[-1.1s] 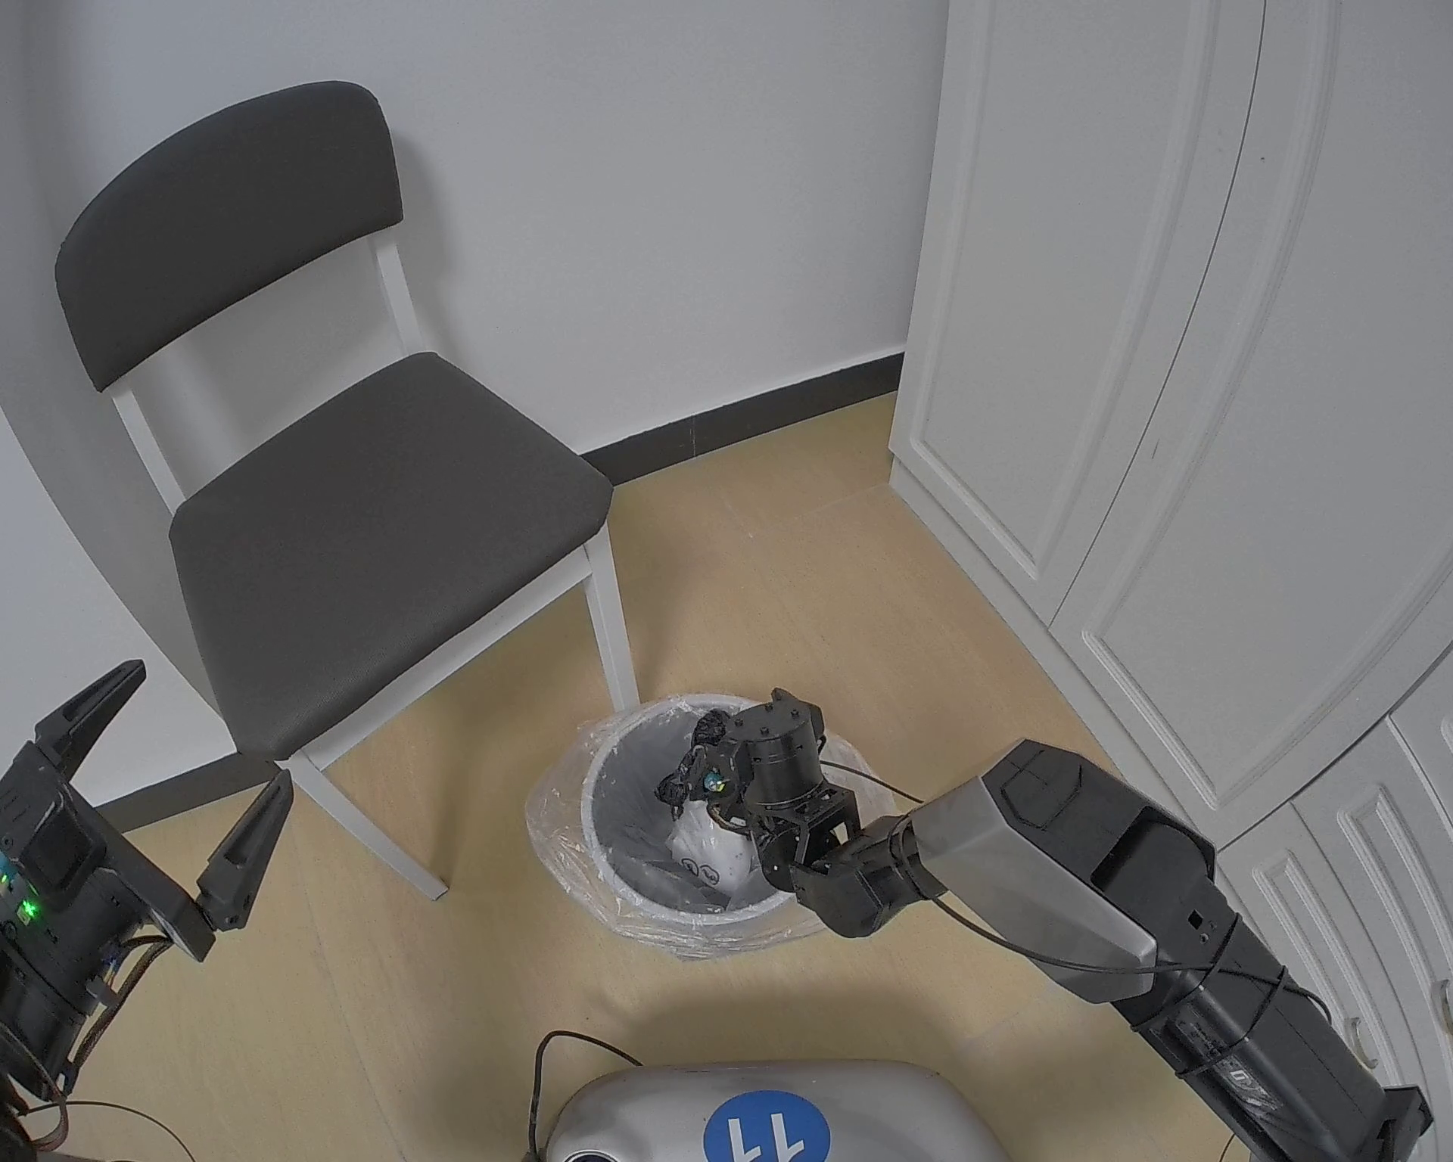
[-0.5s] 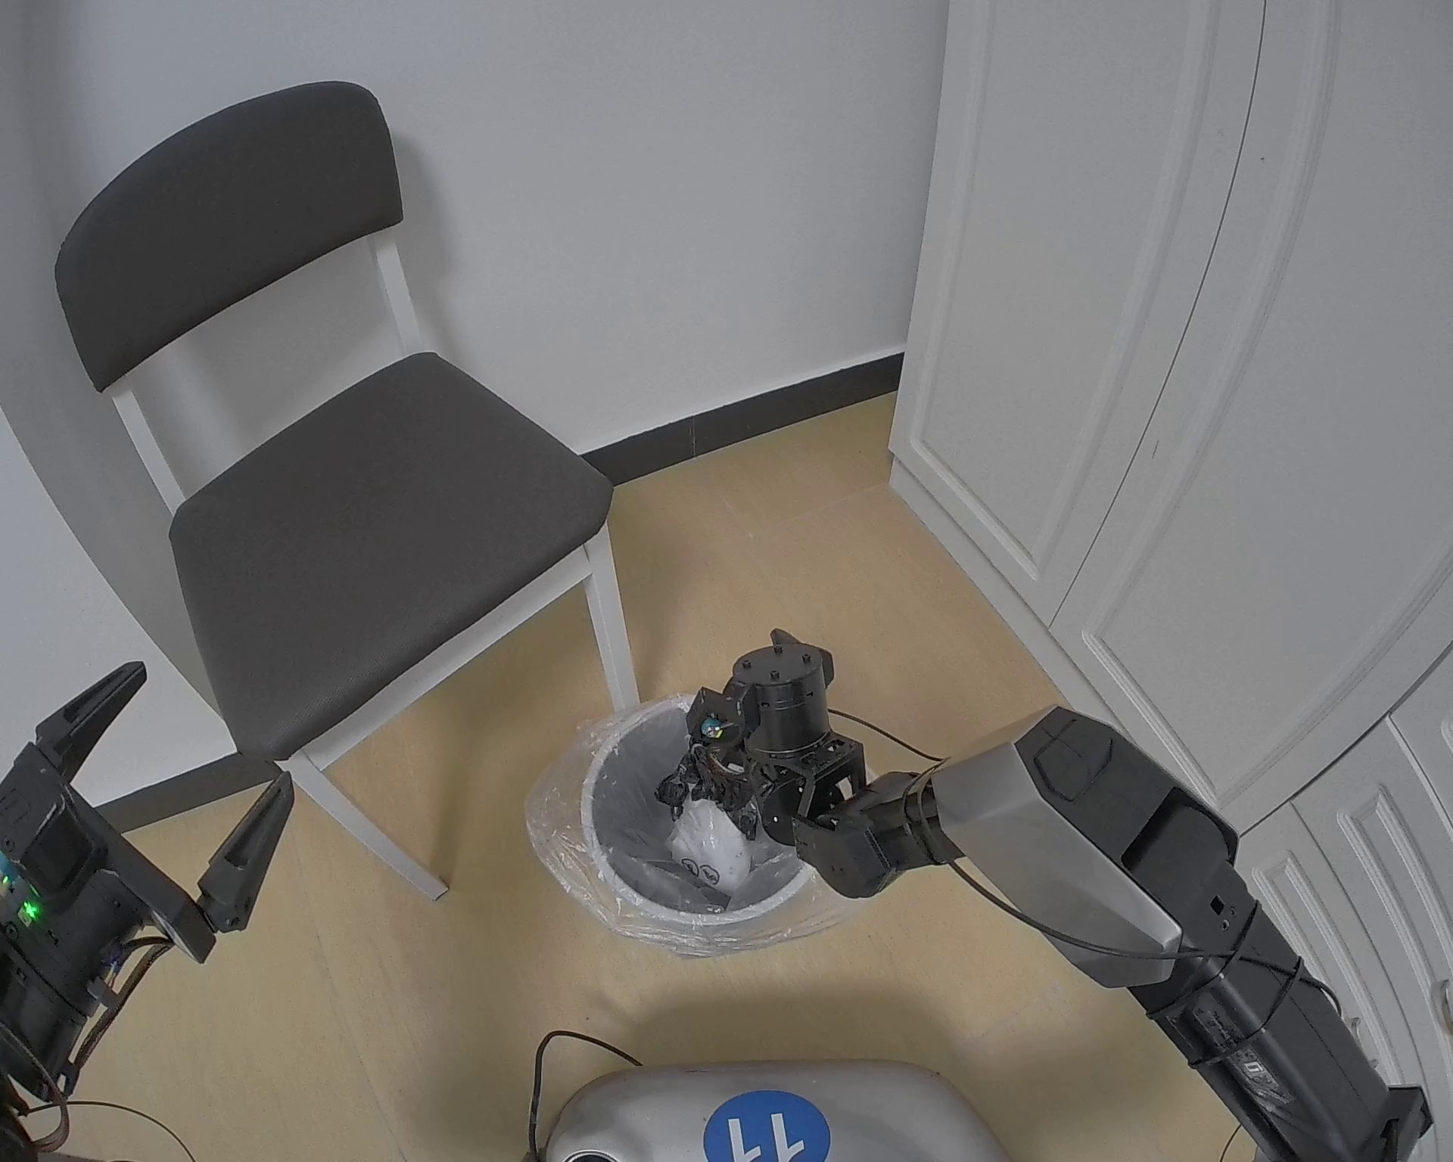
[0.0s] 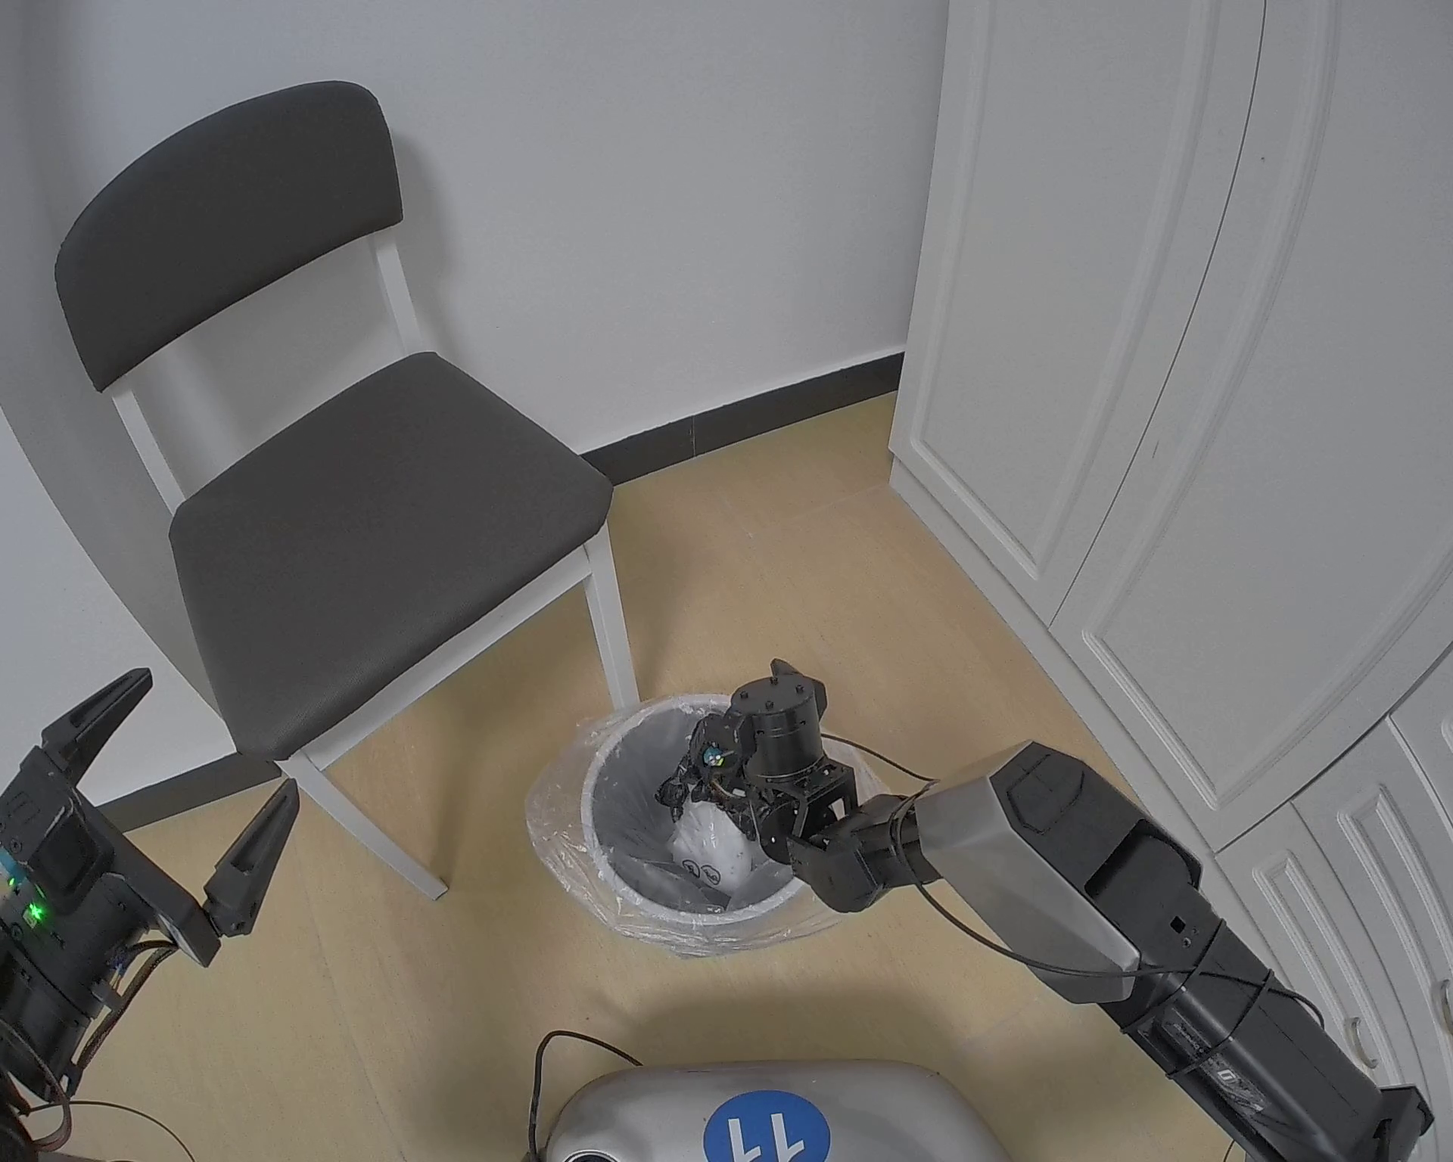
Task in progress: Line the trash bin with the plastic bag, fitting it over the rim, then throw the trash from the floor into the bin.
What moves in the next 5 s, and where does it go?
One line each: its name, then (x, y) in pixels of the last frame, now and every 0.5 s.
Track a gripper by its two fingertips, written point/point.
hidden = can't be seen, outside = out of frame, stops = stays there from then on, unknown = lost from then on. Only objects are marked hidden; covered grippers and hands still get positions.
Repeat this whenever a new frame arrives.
robot's left gripper: (147, 679)/(287, 784) (147, 679)/(287, 784) (147, 680)/(287, 785) (154, 696)/(294, 803) (256, 777)/(385, 871) (253, 687)/(390, 746) (98, 595)/(227, 618) outside/(51, 534) outside outside outside
robot's right gripper: (738, 749)/(777, 664) (734, 778)/(770, 695) (693, 711)/(746, 626) (737, 724)/(823, 644) (931, 723)/(1047, 669) (1041, 683)/(1157, 675) (1225, 667)/(1322, 675) (1394, 712)/outside outside outside outside

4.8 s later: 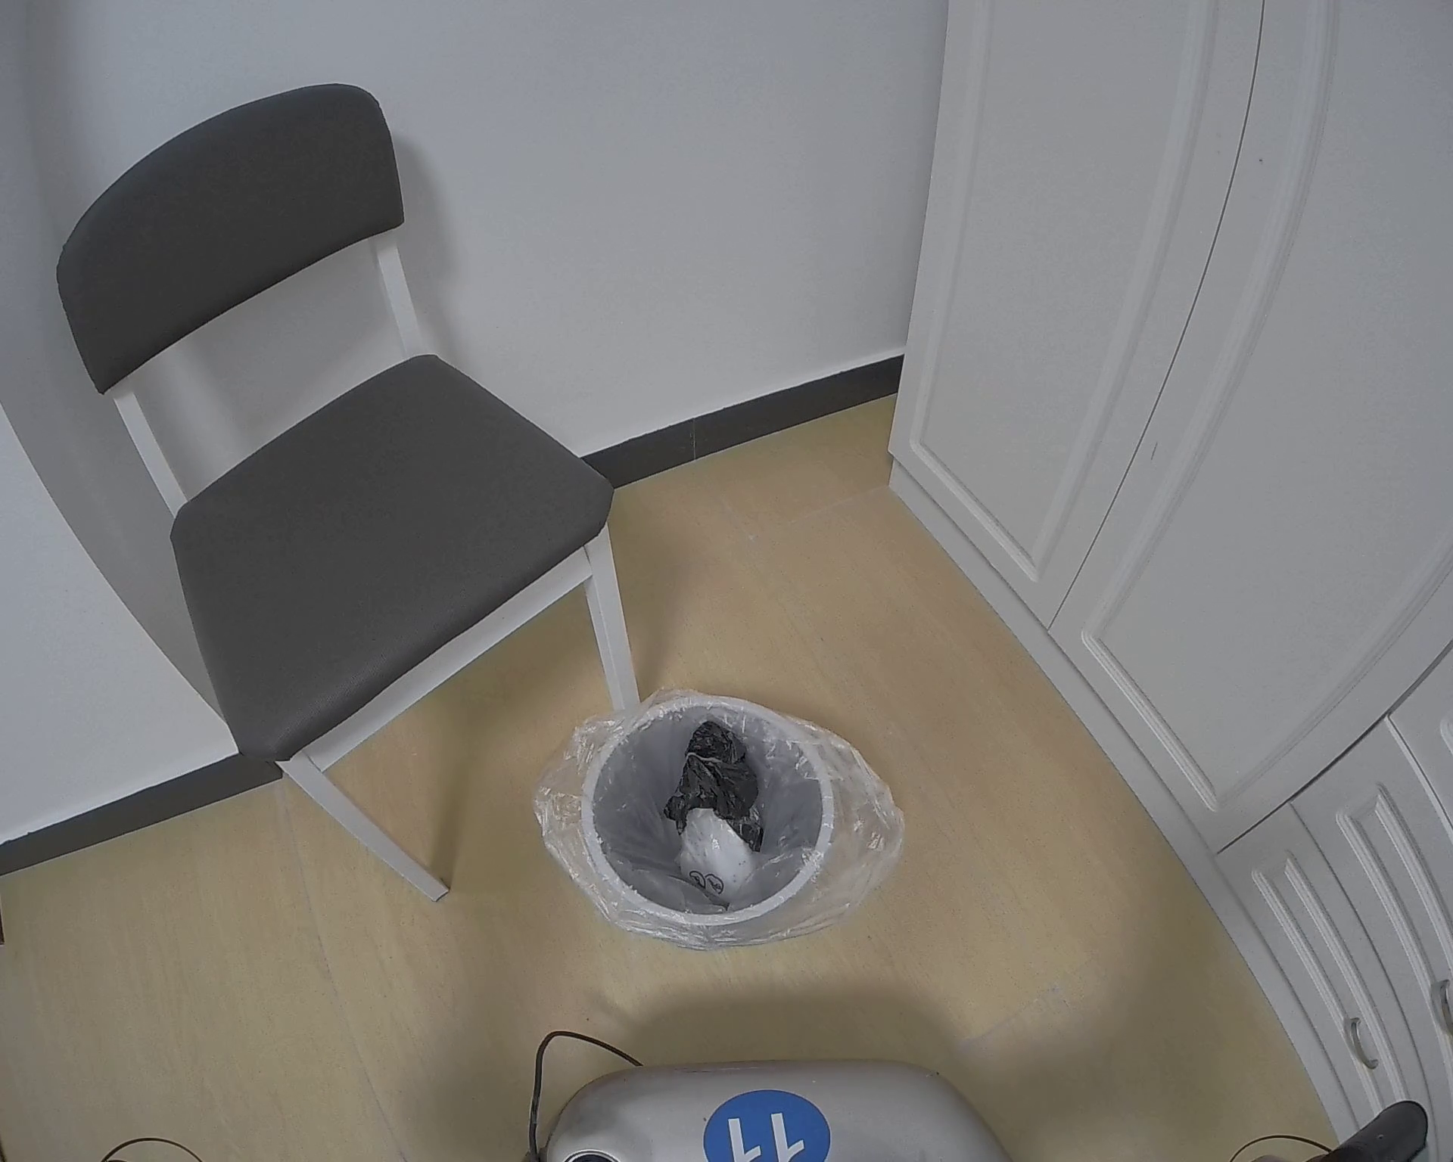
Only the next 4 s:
robot's left gripper: outside outside/(17, 904) (62, 968)/(164, 1023) (54, 971)/(154, 1016) (65, 973)/(171, 1030) stops
robot's right gripper: outside outside outside (1416, 927)/outside (1385, 955)/outside (1374, 967)/(1445, 924) (1339, 1006)/(1430, 923) (1378, 963)/(1450, 924) (1352, 989)/(1429, 938)

